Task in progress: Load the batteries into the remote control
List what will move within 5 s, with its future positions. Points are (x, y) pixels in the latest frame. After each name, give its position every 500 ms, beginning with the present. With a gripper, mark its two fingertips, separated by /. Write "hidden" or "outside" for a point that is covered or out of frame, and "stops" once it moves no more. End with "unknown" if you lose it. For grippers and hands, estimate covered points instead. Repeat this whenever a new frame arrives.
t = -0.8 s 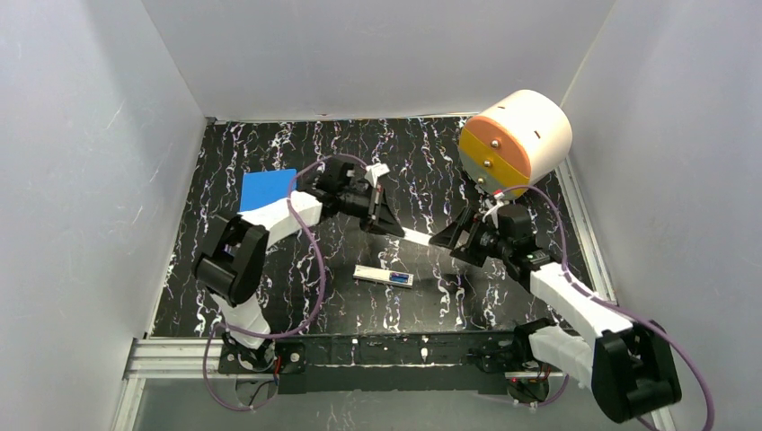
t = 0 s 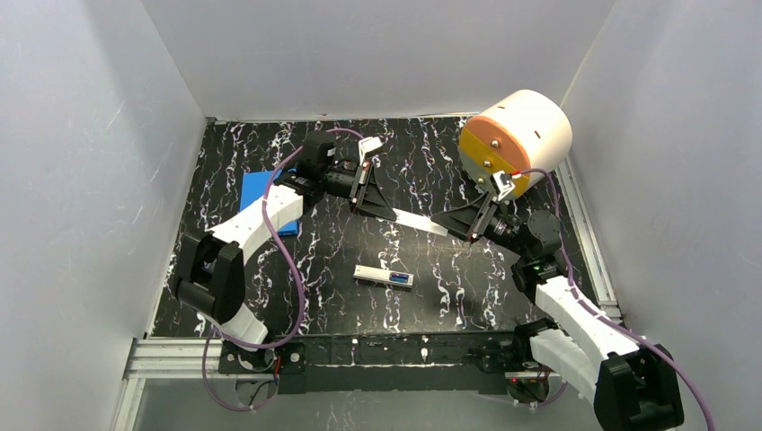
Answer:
white battery cover: (419, 221) (419, 221) (410, 234) (387, 272) stops
robot's left gripper: (397, 219)/(397, 218) (397, 218)/(397, 218) (372, 225)/(383, 220) (332, 255)/(352, 252) (331, 262)/(350, 259) (333, 262)/(350, 259) (335, 263)/(351, 260) (335, 266)/(351, 263) (337, 271)/(354, 269) (349, 274)/(359, 273) (353, 271)/(359, 271)
robot's right gripper: (432, 214)/(432, 218) (431, 221)/(431, 221) (429, 234)/(429, 234) (399, 270)/(399, 270) (394, 265)/(394, 265) (395, 267)/(395, 267) (394, 270)/(394, 270) (399, 271)/(399, 271) stops

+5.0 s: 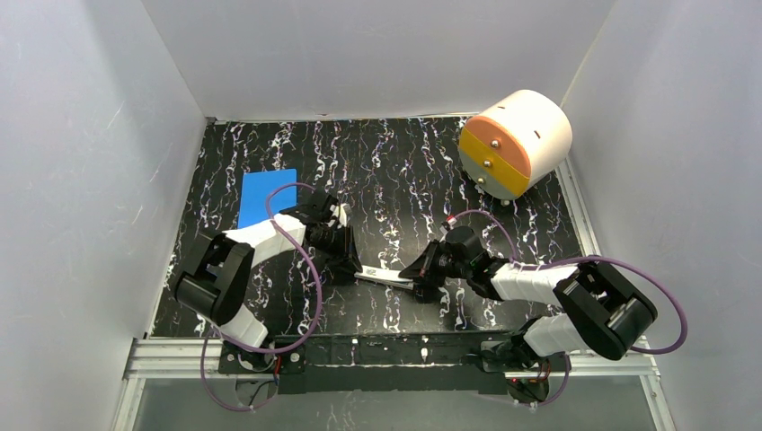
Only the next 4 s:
robot's left gripper: (353, 271)/(359, 271) (355, 273)/(360, 272) (357, 273)/(361, 273) (357, 273)/(361, 273) (358, 274)/(362, 274) (360, 276)/(363, 274) (358, 271)/(362, 270) (341, 239)/(360, 239) (276, 227)/(315, 227)
robot's right gripper: (402, 274)/(402, 274) (407, 270)/(415, 276) (417, 275)/(426, 280) (420, 276)/(422, 277) (419, 276)/(419, 276) (417, 278)/(417, 278) (419, 274)/(419, 274) (430, 240)/(447, 245) (472, 216)/(507, 223)

